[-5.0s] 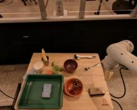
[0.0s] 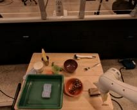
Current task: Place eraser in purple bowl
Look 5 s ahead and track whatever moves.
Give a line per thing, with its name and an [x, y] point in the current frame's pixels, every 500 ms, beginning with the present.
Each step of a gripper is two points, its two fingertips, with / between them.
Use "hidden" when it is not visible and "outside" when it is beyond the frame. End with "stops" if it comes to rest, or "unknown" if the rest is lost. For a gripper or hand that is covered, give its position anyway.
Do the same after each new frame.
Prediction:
rectangular whiteboard eraser: [96, 92] [96, 91] [97, 90] [97, 90] [97, 89] [97, 88] [97, 87] [97, 86] [98, 86] [98, 85] [98, 84]
robot's right gripper: [102, 100]/[93, 85] [101, 100]/[93, 86] [101, 101]/[92, 86] [100, 101]/[92, 86] [99, 101]/[92, 87] [99, 102]/[92, 87] [99, 102]/[92, 88] [97, 99]/[94, 92] [97, 95]/[96, 94] [97, 92]/[97, 90] [96, 85]/[96, 84]

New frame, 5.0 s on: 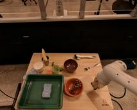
rectangular whiteboard eraser: [98, 84] [97, 82] [97, 79] [96, 77] [96, 75] [95, 72] [95, 70] [94, 68] [94, 65] [93, 63] [93, 61]
robot's right gripper: [96, 85]/[96, 84] [94, 81]/[93, 79] [92, 77]/[91, 76] [92, 74]/[91, 73] [92, 71]/[91, 70] [92, 68]/[91, 67] [91, 66]/[90, 65] [91, 64]/[90, 64] [91, 63]/[90, 62] [91, 62]/[90, 62] [91, 62]/[90, 61]

